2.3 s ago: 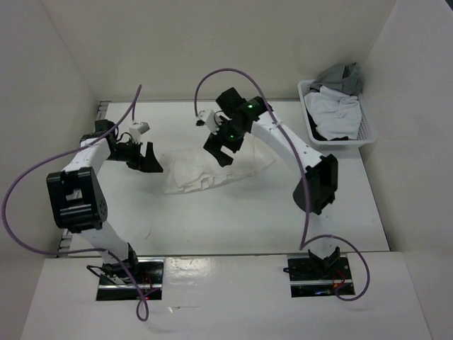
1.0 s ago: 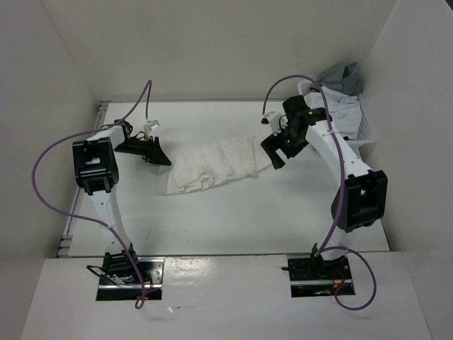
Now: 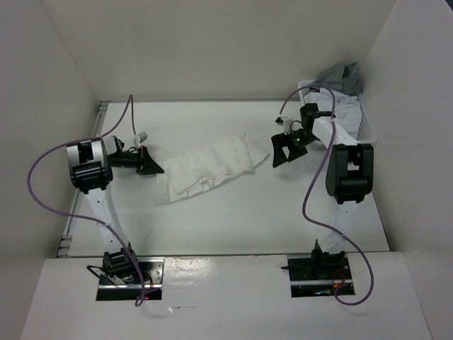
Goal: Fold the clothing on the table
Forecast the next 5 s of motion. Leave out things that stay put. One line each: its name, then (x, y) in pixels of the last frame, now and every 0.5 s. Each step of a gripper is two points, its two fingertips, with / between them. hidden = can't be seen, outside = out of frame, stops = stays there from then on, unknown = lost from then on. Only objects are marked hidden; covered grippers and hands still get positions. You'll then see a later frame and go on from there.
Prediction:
white pleated skirt: (208, 169) (207, 169) (207, 170) (207, 170) (207, 172) (213, 166) (206, 167) (200, 171) (198, 173) stops
robot's left gripper: (164, 171)/(164, 171) (164, 174)/(164, 174) (165, 175)/(165, 175) (167, 175)/(167, 175) (167, 175)/(167, 175) (175, 172)/(175, 172) (177, 167)/(177, 167) stops
robot's right gripper: (274, 166)/(288, 161) (265, 157)/(276, 152) (260, 152)/(269, 150) (247, 160)/(252, 159) (249, 165)/(249, 165) (253, 152)/(253, 152) (236, 148)/(236, 148) (199, 154)/(199, 154) (190, 170)/(190, 170) (181, 175)/(186, 166) (168, 182)/(173, 168)

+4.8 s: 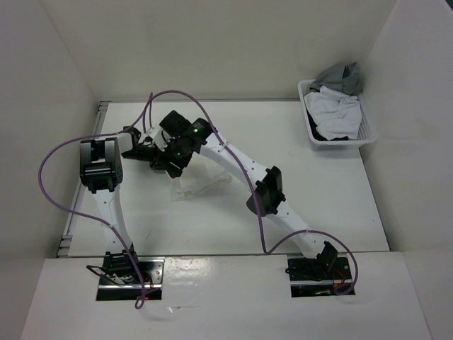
robot's left gripper: (177, 168)/(177, 168) (158, 172)/(163, 168) (140, 150)/(148, 150) (129, 155)/(140, 154) (110, 169)/(128, 167) (110, 176)/(128, 173) (111, 176)/(128, 173) (117, 177)/(133, 175) (133, 159)/(147, 160) (91, 174)/(112, 168) (71, 174)/(100, 170)
robot's right gripper: (172, 178)/(178, 166) (179, 181)/(185, 165) (239, 157)/(251, 145) (221, 150)/(226, 138) (210, 174)/(211, 171) (202, 176)/(202, 175) (209, 181)/(210, 182) (212, 175)/(213, 172) (276, 142)/(286, 139) (334, 157)/(359, 158) (331, 165)/(357, 167)

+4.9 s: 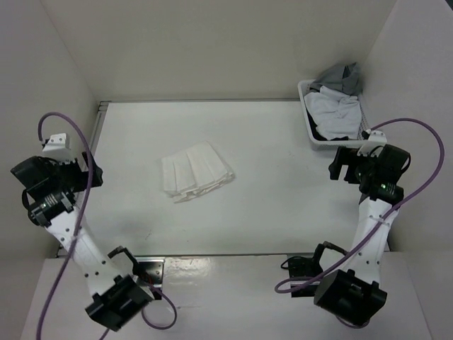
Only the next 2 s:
robot's right gripper: (331, 166)/(356, 168) (324, 165)/(350, 163) (320, 166)/(345, 163) stops

